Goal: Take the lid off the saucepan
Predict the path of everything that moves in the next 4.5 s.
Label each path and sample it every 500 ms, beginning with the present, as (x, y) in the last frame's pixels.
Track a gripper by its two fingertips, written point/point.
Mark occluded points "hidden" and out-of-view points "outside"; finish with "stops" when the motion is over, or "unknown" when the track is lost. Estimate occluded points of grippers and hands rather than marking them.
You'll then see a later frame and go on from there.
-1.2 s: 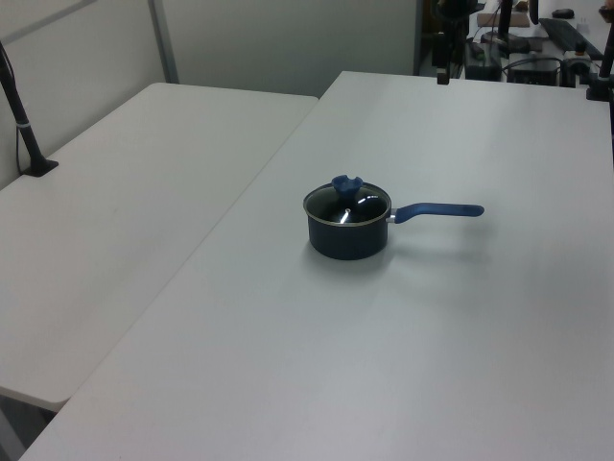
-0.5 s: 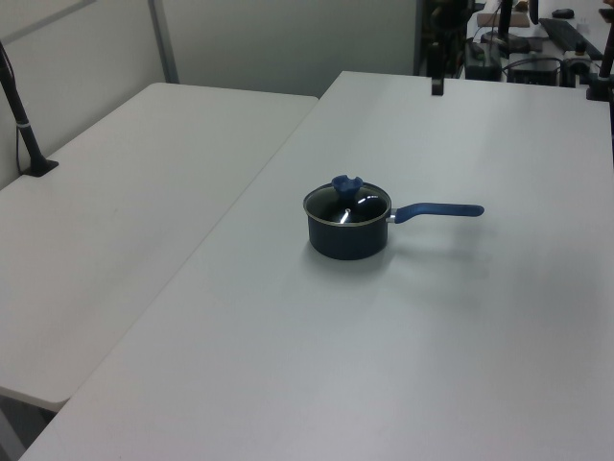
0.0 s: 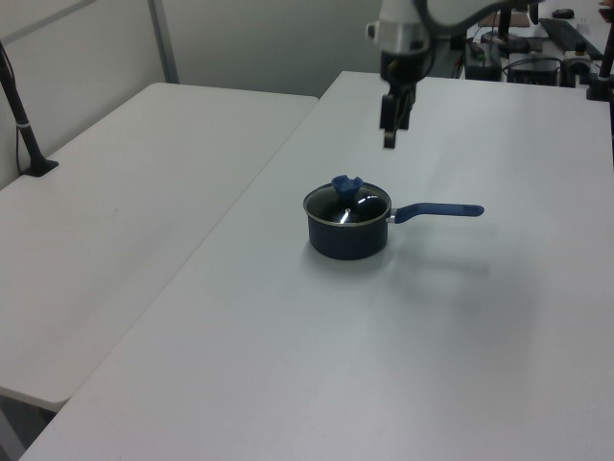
glass lid with blue knob: (347, 203) (347, 203) (347, 203) (347, 203) (347, 201) (357, 188) (398, 149) (407, 162) (404, 178) (404, 178)
robot gripper: (389, 147)/(402, 134) (352, 190)/(366, 177) (345, 185)/(359, 175) (340, 196)/(355, 185) (337, 195)/(351, 187) (349, 180)/(361, 173) (390, 142)/(399, 135) (400, 156)/(409, 149) (395, 164)/(404, 157) (391, 155)/(402, 145)

